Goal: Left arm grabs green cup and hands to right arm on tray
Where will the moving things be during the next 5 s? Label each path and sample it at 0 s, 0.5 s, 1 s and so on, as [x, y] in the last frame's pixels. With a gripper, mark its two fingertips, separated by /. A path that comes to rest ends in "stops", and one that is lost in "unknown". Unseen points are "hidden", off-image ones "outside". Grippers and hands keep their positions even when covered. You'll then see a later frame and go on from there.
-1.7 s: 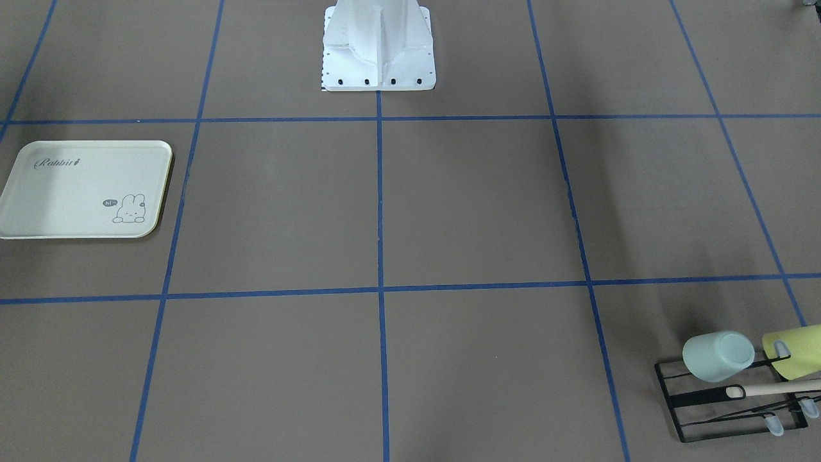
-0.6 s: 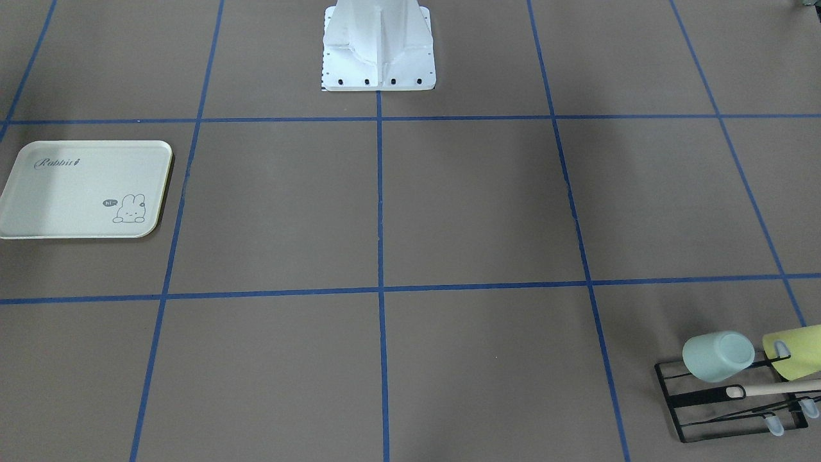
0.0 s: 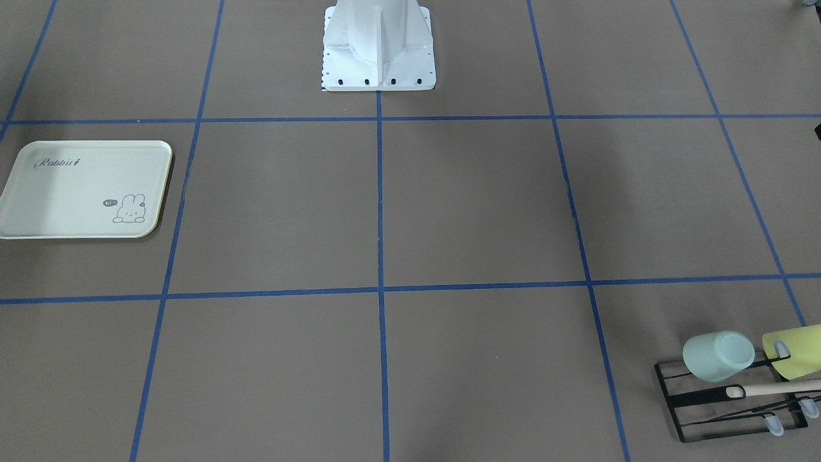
robot's left gripper: outside/[820, 137] [817, 203]/[759, 201] [799, 267]/[747, 272] [755, 304]/[704, 316] [738, 323]/[690, 334] [747, 333]/[697, 344] [752, 343]/[702, 355] [754, 349]/[705, 362] [752, 352]/[706, 364] [748, 355]/[706, 365] [747, 356]/[708, 366]

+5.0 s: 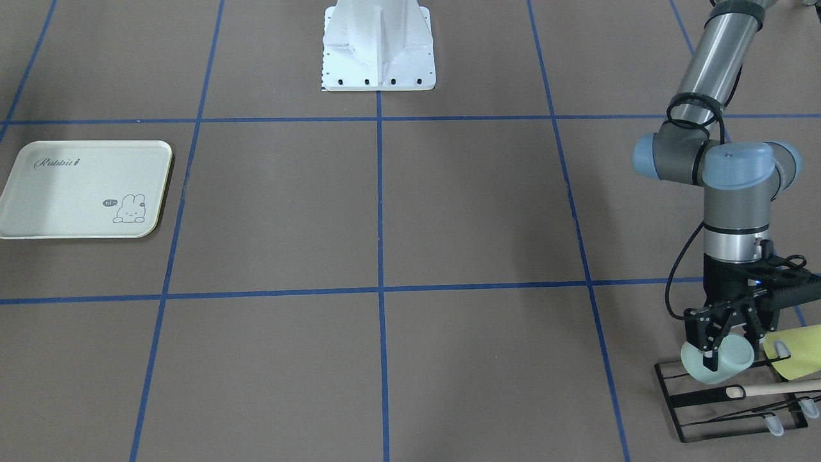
pale green cup: [717, 358] [734, 359] [750, 354] [766, 335] [775, 319] [763, 312] [717, 309] [618, 292] [504, 249] [446, 192] [417, 134]
robot's left gripper: [747, 356]/[708, 366] [758, 360]/[721, 368] [778, 359]/[740, 367] [800, 342]/[761, 349] [818, 313]/[775, 322] [807, 310]/[770, 321] [760, 306]/[732, 319] [633, 292]/[613, 303] [512, 242]/[496, 248] [453, 187]/[448, 194] [432, 137]/[432, 146]
robot's right gripper: outside outside outside outside outside outside [54, 257]/[10, 266] [127, 236]/[100, 244] [184, 189]/[167, 206] [228, 132]/[216, 165] [272, 85]/[263, 133]

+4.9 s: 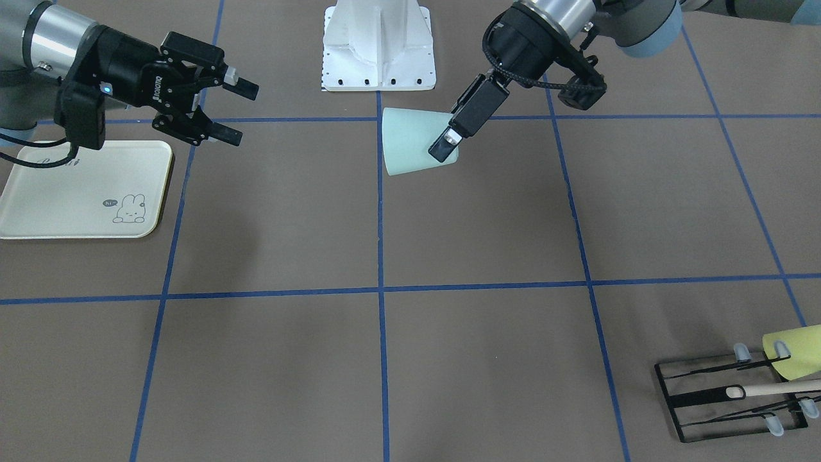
pale green cup: [419, 141] [409, 116] [399, 90] [391, 76] [382, 69] [373, 63] [367, 60] [362, 58] stops
robot's left gripper: [437, 149]/[436, 157] [421, 114]/[423, 127] [412, 97]/[416, 114] [404, 85]/[409, 103] [390, 72]/[393, 91] [385, 69]/[387, 89] [378, 65]/[379, 85] stops
robot's right gripper: [258, 95]/[248, 140] [297, 64]/[290, 119] [316, 55]/[311, 110] [323, 52]/[318, 108] [328, 56]/[323, 109] [336, 56]/[331, 107] [339, 61]/[333, 108] [346, 63]/[340, 104] [350, 65]/[345, 101] [352, 69]/[348, 95] [352, 73]/[350, 92]

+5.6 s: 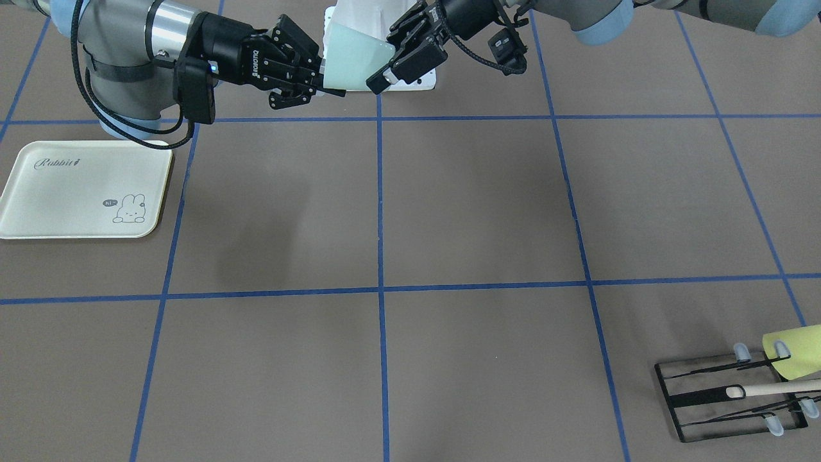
pale green cup: [358, 59] [359, 63] [359, 67] [325, 106] [291, 145] [249, 180] [162, 190] [74, 200] [67, 188] [73, 175] [71, 175]
robot's left gripper: [373, 67]/[373, 87] [377, 64]/[378, 90] [380, 63]/[380, 91] [381, 65]/[382, 93] [388, 75]/[387, 100] [425, 112]/[413, 119] [489, 162]/[462, 159] [534, 197]/[502, 198] [556, 212]/[523, 216] [563, 218]/[531, 223] [564, 216]/[531, 221]
robot's right gripper: [352, 79]/[350, 89] [351, 84]/[350, 87] [349, 87]/[348, 89] [323, 117]/[322, 119] [269, 176]/[269, 178] [182, 233]/[180, 235] [88, 247]/[86, 248] [62, 216]/[60, 217] [78, 192]/[76, 193] stops

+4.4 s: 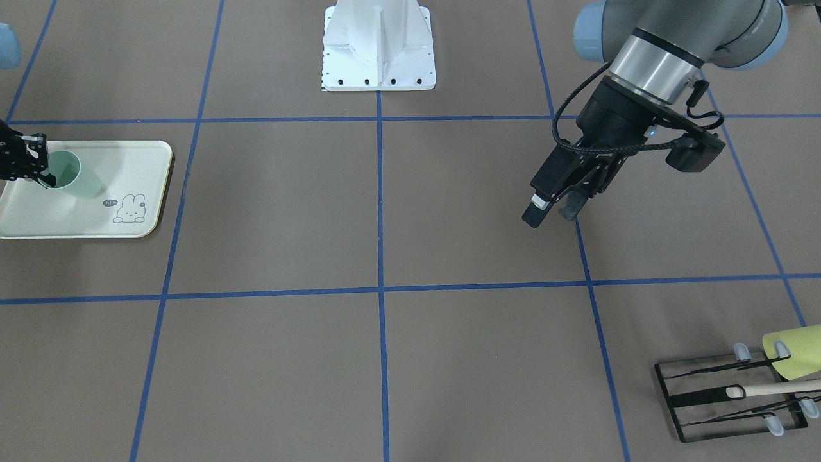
robot's left gripper: [563, 217]/[530, 223] [563, 216]/[530, 221] [583, 217]/[551, 223] [672, 245]/[631, 251] [770, 253]/[716, 254] outside/[786, 222] outside outside outside/[814, 150] outside/[815, 136] outside
robot's right gripper: [79, 186]/[77, 187] [79, 187]/[76, 189] [82, 180]/[53, 192] [59, 164]/[11, 180] outside outside outside outside outside outside outside

